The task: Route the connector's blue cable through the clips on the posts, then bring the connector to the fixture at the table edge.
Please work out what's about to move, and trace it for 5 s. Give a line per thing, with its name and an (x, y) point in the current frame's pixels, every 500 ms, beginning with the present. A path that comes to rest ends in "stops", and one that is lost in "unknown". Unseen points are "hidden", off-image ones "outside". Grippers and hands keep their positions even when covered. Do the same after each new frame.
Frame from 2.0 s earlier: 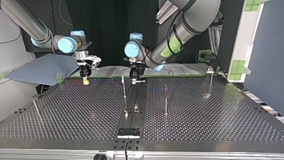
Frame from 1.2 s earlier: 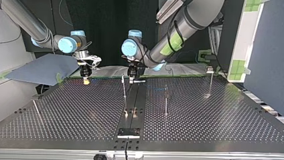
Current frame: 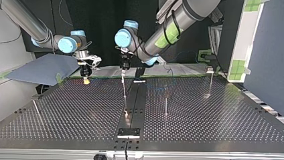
blue cable: (137, 81) (137, 81) (137, 81) (137, 81) (137, 81) (137, 81) (137, 81) (137, 81) (136, 81) (133, 80) (128, 78)
small cable connector: (87, 82) (87, 82) (87, 82) (87, 82) (87, 82) (87, 82) (87, 82) (87, 82) (85, 83) (78, 86) (64, 90)
robot's left gripper: (124, 73) (123, 71) (121, 69) (122, 68) (127, 68) (129, 66) (135, 63) (146, 57) (153, 46) (160, 36) (166, 27)
robot's right gripper: (88, 80) (88, 80) (88, 80) (88, 80) (88, 80) (88, 80) (88, 80) (88, 80) (88, 81) (81, 84) (70, 90)

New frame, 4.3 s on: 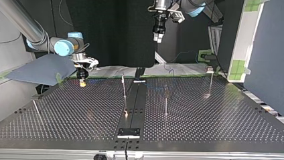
blue cable: (135, 80) (130, 79) (125, 78) (120, 76) (118, 76) stops
small cable connector: (83, 84) (69, 88) (56, 92) (43, 94) (35, 91) (33, 91) (35, 93) stops
robot's left gripper: (157, 40) (164, 30) (167, 26) stops
robot's right gripper: (84, 83) (75, 88) (60, 93) (44, 92) (36, 89) (36, 89) (37, 92) (36, 92) (38, 92) (35, 92) (37, 93)

